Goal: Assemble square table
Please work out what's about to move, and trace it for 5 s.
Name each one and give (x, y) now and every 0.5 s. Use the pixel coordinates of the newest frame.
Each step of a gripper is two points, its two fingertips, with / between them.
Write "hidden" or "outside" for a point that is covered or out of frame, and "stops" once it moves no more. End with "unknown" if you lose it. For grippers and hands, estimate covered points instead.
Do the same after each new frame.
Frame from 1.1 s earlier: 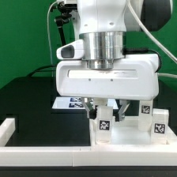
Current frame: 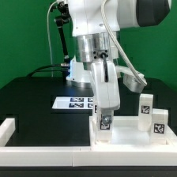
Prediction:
gripper: (106, 117)/(107, 122) (92, 118)/(111, 124) (87, 120)/(117, 122) (92, 120)/(114, 122) (98, 120)/(109, 122) (106, 121)/(107, 125) (103, 120)/(107, 124) (92, 121)/(115, 124) (92, 122)/(120, 123) (97, 122)/(109, 123) (106, 119)/(105, 124)

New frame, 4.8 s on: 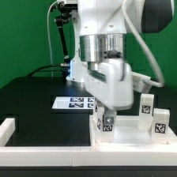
white table leg: (106, 126) (104, 127) (104, 127) (103, 127) (103, 127) (103, 126) (104, 126) (101, 126) (98, 125) stops
white square tabletop with legs: (130, 131) (129, 132) (129, 132) (129, 132) (129, 132) (129, 131) (129, 131) (127, 130) (124, 129) (124, 131) (124, 131)
gripper: (104, 119)/(108, 123) (106, 119)/(105, 124) (99, 119)/(116, 126) (91, 120)/(122, 122) (94, 121)/(113, 122) (96, 120)/(104, 123) (101, 118)/(102, 123) (101, 118)/(96, 123) (100, 116)/(90, 121) (100, 105)/(81, 116) (109, 75)/(91, 83)

